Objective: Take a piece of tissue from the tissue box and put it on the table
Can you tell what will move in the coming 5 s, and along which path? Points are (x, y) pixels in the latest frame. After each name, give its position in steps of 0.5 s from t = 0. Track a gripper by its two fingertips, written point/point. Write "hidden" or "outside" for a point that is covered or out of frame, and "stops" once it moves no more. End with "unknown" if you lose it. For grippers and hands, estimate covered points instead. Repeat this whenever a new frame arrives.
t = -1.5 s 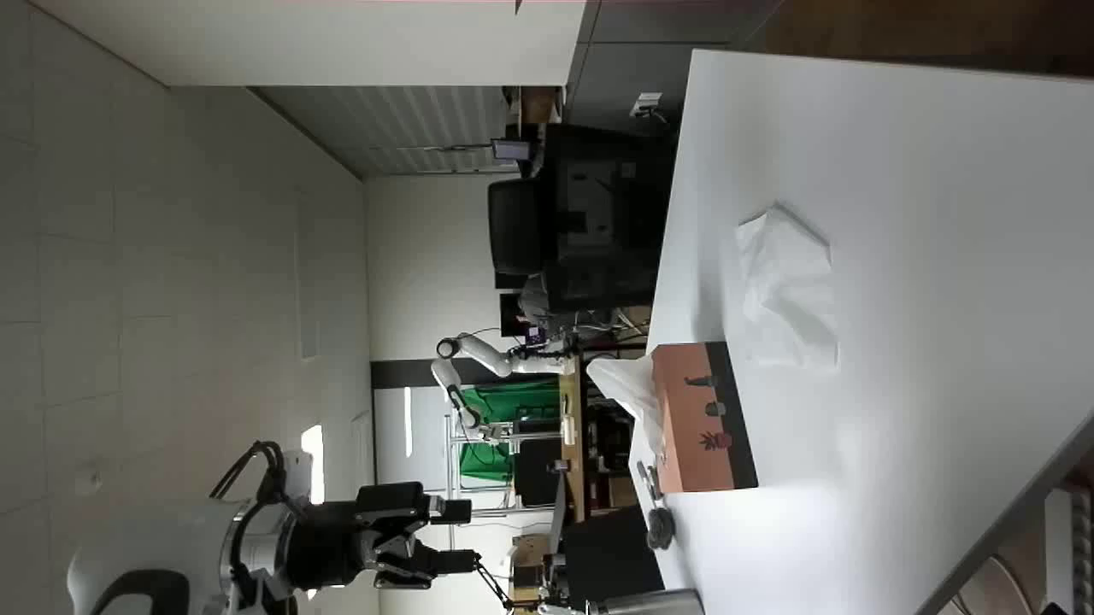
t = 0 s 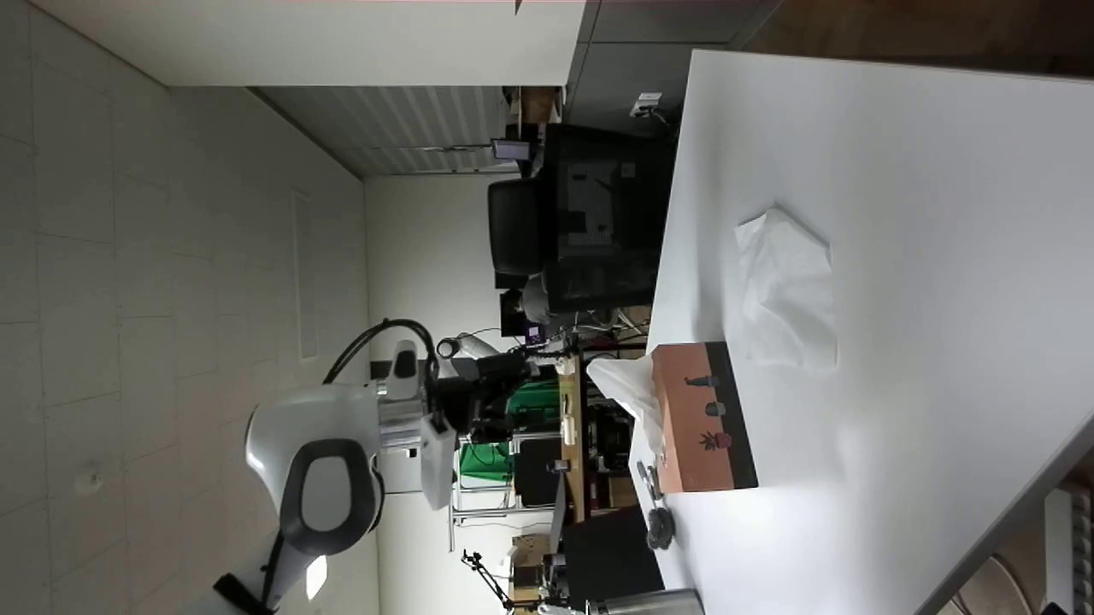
white tissue: (632, 396) (634, 397) (635, 398) (636, 398) (634, 394) (628, 372) (650, 319) (709, 260) (711, 244) (628, 231) (546, 239)
white tissue: (788, 294) (788, 294) (788, 294) (788, 294) (788, 294) (789, 293) (802, 275) (848, 219) (860, 205) stops
orange tissue box: (703, 417) (703, 417) (703, 417) (703, 417) (703, 417) (703, 409) (706, 378) (719, 321) (721, 309) stops
black robot gripper: (547, 403)/(530, 359) (579, 399)/(564, 362) (612, 395)/(598, 365) (636, 393)/(626, 373) (628, 395)/(624, 387) (616, 352)/(613, 346) (639, 274)/(635, 269) (713, 195)/(708, 191) (706, 190)/(701, 184) (595, 215)/(592, 210) (508, 245)/(505, 239)

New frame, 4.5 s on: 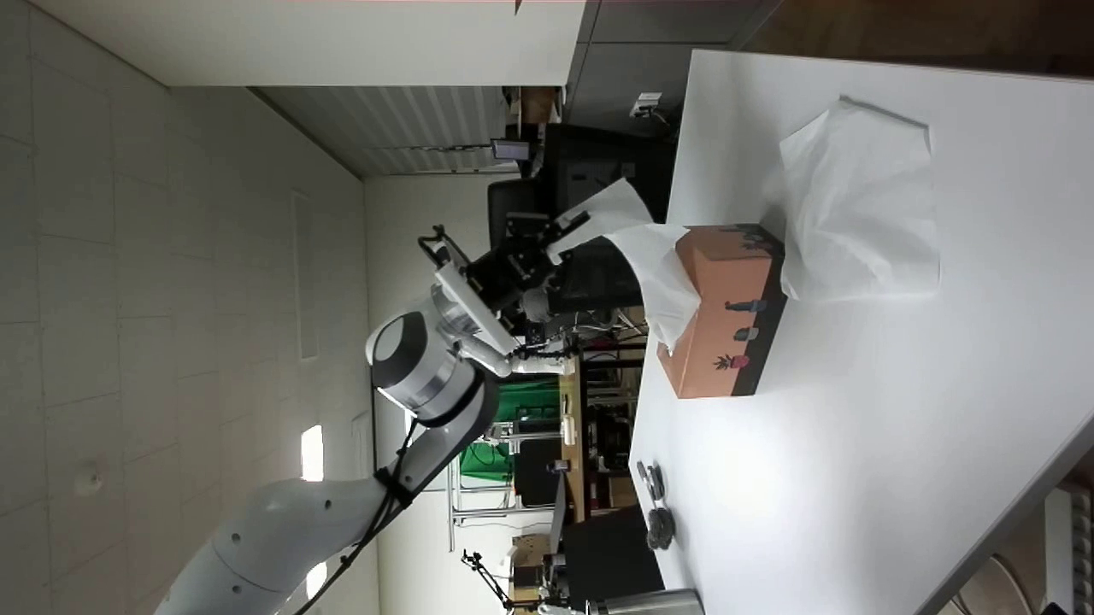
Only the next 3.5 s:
white tissue: (622, 231) (543, 240) (525, 244) (590, 226) (702, 234) (772, 236) (830, 197) (872, 164)
black robot gripper: (588, 217)/(585, 212) (505, 245)/(502, 240) (488, 249)/(484, 243) (562, 226)/(558, 219) (694, 228)/(691, 220) (734, 241)/(731, 219) (672, 273)/(661, 214) (626, 296)/(607, 214)

